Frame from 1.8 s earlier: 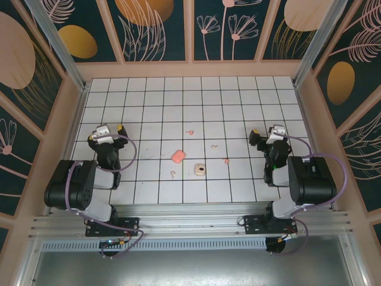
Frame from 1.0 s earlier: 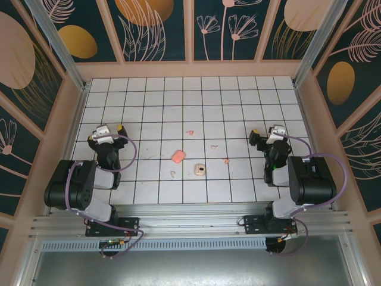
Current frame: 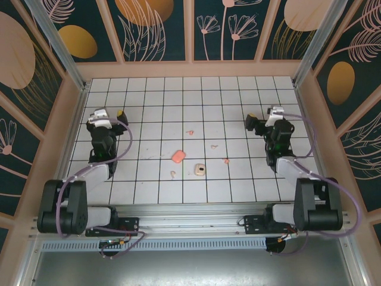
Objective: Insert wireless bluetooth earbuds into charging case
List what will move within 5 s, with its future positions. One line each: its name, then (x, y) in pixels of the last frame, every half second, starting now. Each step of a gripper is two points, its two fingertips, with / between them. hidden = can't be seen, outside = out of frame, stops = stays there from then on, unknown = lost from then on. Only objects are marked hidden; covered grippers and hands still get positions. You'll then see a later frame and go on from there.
beige charging case: (200, 170) (200, 170) hidden hidden hidden hidden hidden hidden (185, 129) (183, 128) (181, 128)
robot's left gripper: (96, 117)/(117, 111) (131, 123)/(146, 119) (138, 137)/(151, 132) (138, 138)/(151, 133) (138, 139)/(151, 134) (138, 139)/(151, 134) (139, 139)/(152, 134) (145, 131)/(157, 130) (156, 129)/(166, 134) (171, 133)/(179, 142) (172, 125)/(181, 134)
robot's right gripper: (250, 114)/(271, 114) (203, 137)/(218, 126) (198, 173)/(206, 162) (196, 175)/(202, 161) (196, 176)/(201, 162) (195, 175)/(200, 163) (197, 173)/(202, 163) (189, 146)/(196, 143) (182, 131)/(188, 133) (180, 126)/(184, 129) (177, 126)/(181, 129)

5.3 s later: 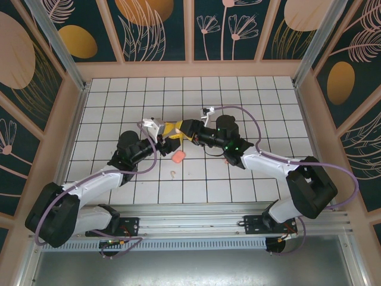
beige charging case: (179, 129) (179, 128) (180, 126) (187, 133) (190, 142) (192, 146) (193, 148) (195, 149) (195, 150) stops
robot's left gripper: (175, 125)/(183, 133) (176, 125)/(182, 131) (179, 126)/(182, 129) (185, 133)/(186, 136) (187, 142)/(188, 146) (189, 146)/(189, 150) (190, 148)/(190, 154) (188, 142)/(191, 156) (189, 145)/(191, 157) (191, 148)/(192, 159) (192, 151)/(192, 156)
robot's right gripper: (176, 126)/(180, 129) (176, 127)/(180, 130) (178, 128)/(184, 131) (200, 133)/(208, 122) (199, 151)/(199, 137) (197, 152)/(195, 143) (197, 151)/(196, 147) (202, 145)/(202, 142) (199, 153)/(199, 150) (197, 153)/(197, 150) (197, 155)/(196, 148)

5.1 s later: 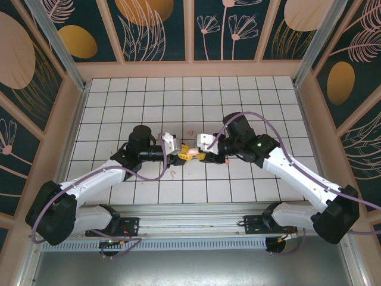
beige charging case: (193, 152) (194, 152) (194, 153) (194, 153) (194, 151) (193, 148) (195, 147) (197, 146) (197, 144) (189, 147) (184, 149)
robot's left gripper: (192, 151)/(192, 156) (192, 151)/(192, 155) (192, 152)/(193, 156) (192, 152)/(193, 156) (192, 151)/(193, 155) (191, 149)/(191, 153) (192, 151)/(193, 156) (194, 149)/(194, 153) (196, 147)/(197, 150) (191, 154)/(192, 156) (181, 152)/(183, 154)
robot's right gripper: (196, 155)/(195, 146) (197, 148)/(198, 139) (200, 154)/(200, 139) (197, 156)/(197, 142) (196, 152)/(197, 139) (196, 146)/(198, 133) (197, 140)/(200, 127) (199, 140)/(202, 127) (205, 138)/(209, 125) (216, 144)/(217, 133) (218, 146)/(217, 137)

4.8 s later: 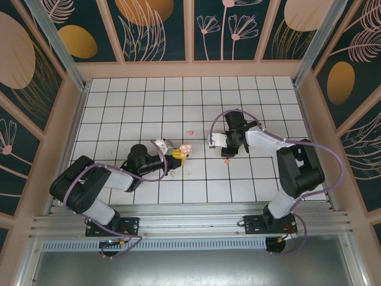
beige charging case: (185, 150) (183, 148) (181, 148) (182, 149) (183, 148) (190, 147) (193, 144) stops
beige earbud: hidden hidden hidden hidden hidden (213, 140) (209, 143) (202, 143) (200, 142) stops
robot's left gripper: (184, 153)/(186, 156) (180, 151)/(181, 153) (180, 151)/(182, 154) (180, 153)/(182, 156) (181, 151)/(182, 154) (188, 150)/(189, 153) (192, 147)/(193, 150) stops
robot's right gripper: (221, 151)/(220, 141) (215, 144)/(214, 137) (212, 149)/(211, 142) (212, 149)/(211, 144) (209, 146)/(209, 143) (211, 140)/(212, 136) (209, 145)/(209, 141) (202, 146)/(203, 141) (200, 145)/(201, 140) stops

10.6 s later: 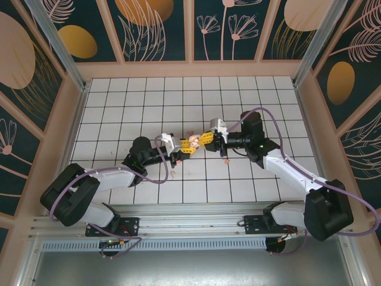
beige earbud: (197, 141) (201, 139) (210, 139) (217, 145) hidden hidden hidden (218, 150) stops
robot's left gripper: (194, 144)/(195, 147) (193, 142)/(194, 145) (189, 141)/(191, 144) stops
robot's right gripper: (199, 142)/(199, 140) (202, 141)/(202, 139) (211, 139)/(211, 138) (218, 146)/(218, 146) (218, 147)/(219, 147) (217, 147)/(218, 147) (217, 142)/(222, 143) (215, 139)/(221, 139) (215, 146)/(221, 146) stops

